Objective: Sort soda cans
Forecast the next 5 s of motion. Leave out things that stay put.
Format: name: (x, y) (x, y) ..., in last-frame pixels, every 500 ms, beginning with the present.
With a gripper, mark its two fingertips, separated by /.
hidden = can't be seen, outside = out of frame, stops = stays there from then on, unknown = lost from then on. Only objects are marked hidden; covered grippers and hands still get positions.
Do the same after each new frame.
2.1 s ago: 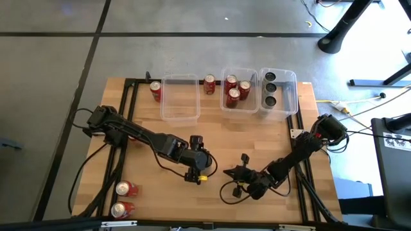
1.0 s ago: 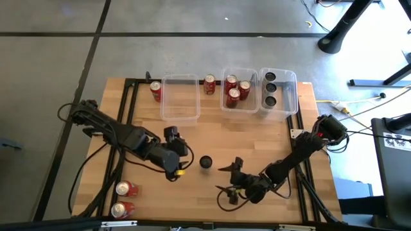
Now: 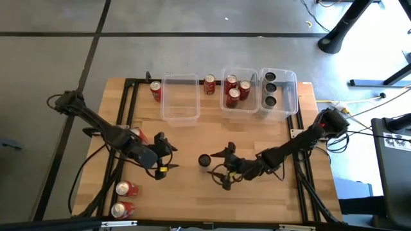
gray can with black top: (204, 163) (204, 163) (204, 163) (205, 162) (212, 156) (242, 124) (270, 98) hidden hidden hidden hidden
robot's left gripper: (178, 151)/(179, 165) (188, 154)/(189, 168) (194, 151)/(196, 164) (195, 151)/(197, 164) (194, 152)/(196, 165) (194, 152)/(197, 165) (194, 152)/(197, 165) (195, 152)/(196, 165) (195, 150)/(196, 164) (193, 145)/(193, 160) (192, 143)/(192, 158)
robot's right gripper: (207, 172)/(210, 157) (201, 168)/(205, 153) (200, 167)/(204, 152) (198, 165)/(202, 153) (205, 156)/(209, 146) (235, 122)/(244, 113) (267, 89)/(278, 85) (279, 71)/(290, 71) (280, 65)/(291, 67) (282, 66)/(294, 67) (275, 75)/(286, 76)

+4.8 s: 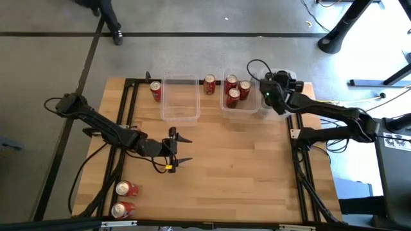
robot's left gripper: (192, 143)/(192, 158) (192, 143)/(192, 158) (192, 143)/(192, 158) (192, 143)/(192, 158) (192, 143)/(192, 158) (192, 143)/(192, 158) (192, 143)/(192, 158) (191, 141)/(193, 156) (181, 126)/(184, 140) (173, 112)/(177, 126) (172, 109)/(177, 122)
robot's right gripper: (277, 73)/(288, 73) (273, 78)/(284, 79) (271, 81)/(282, 83) (270, 81)/(282, 83) (271, 81)/(282, 83) (270, 81)/(283, 83) (268, 79)/(284, 80) (252, 75)/(268, 71) (238, 80)/(249, 75) (210, 80)/(216, 69) (202, 73)/(210, 62)

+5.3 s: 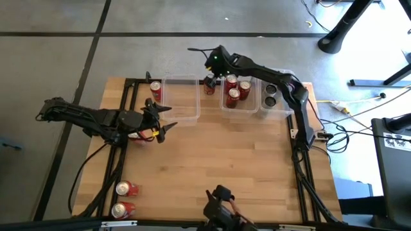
red soda can: (209, 85) (209, 85) (209, 84) (208, 83) (205, 80) (216, 77) (235, 85) (242, 91) (240, 92) (238, 92) (236, 94)
robot's right gripper: (204, 80)/(211, 68) (204, 85)/(211, 74) (207, 85)/(214, 74) (207, 83)/(212, 76) (204, 79)/(208, 71) (213, 73)/(219, 64) (236, 82)/(243, 73) (243, 92)/(250, 84) (242, 94)/(248, 87) (242, 94)/(248, 87) (243, 101)/(249, 94)

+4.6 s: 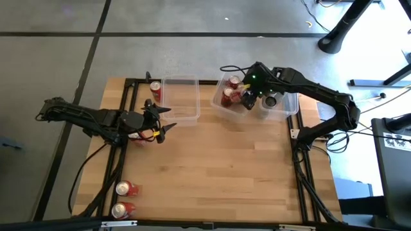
red soda can: (238, 94) (235, 94) (237, 95) (239, 98) (237, 101) (236, 102) (236, 103) hidden (236, 103) stops
robot's left gripper: (171, 110)/(176, 123) (171, 110)/(177, 123) (171, 110)/(177, 123) (171, 110)/(176, 123) (171, 109)/(177, 123) (172, 110)/(177, 123) (172, 110)/(177, 123) (158, 99)/(166, 109) (138, 115)/(146, 124) (134, 123)/(142, 132) (130, 129)/(139, 137)
robot's right gripper: (243, 96)/(249, 89) (243, 101)/(248, 95) (243, 101)/(249, 94) (245, 103)/(250, 96) (238, 103)/(243, 96) (233, 104)/(238, 97) (235, 103)/(244, 91) (227, 101)/(234, 88) (217, 124)/(222, 110) (210, 141)/(213, 125) (209, 140)/(213, 125)

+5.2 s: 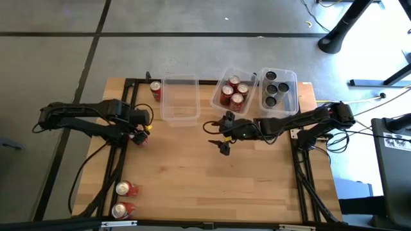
red soda can: (137, 137) (137, 137) (137, 137) (137, 137) (137, 137) (144, 129) (159, 114) (172, 98) (182, 90) (184, 90) (186, 91)
robot's left gripper: (131, 130)/(140, 138) (134, 131)/(141, 139) (134, 131)/(142, 141) (134, 131)/(142, 142) (135, 129)/(141, 139) (139, 122)/(145, 132) (147, 104)/(153, 115) (168, 88)/(174, 99) (176, 85)/(182, 95) (180, 84)/(186, 94) (180, 87)/(186, 96)

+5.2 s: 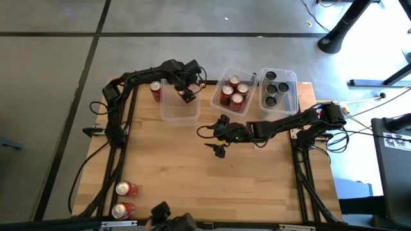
robot's left gripper: (181, 87)/(187, 96) (183, 86)/(189, 95) (182, 83)/(189, 94) (173, 73)/(181, 84) (152, 64)/(162, 76) (148, 61)/(160, 74) (147, 67)/(158, 79) (146, 76)/(157, 85) (150, 80)/(159, 90) (152, 84)/(160, 94) (153, 84)/(160, 93)

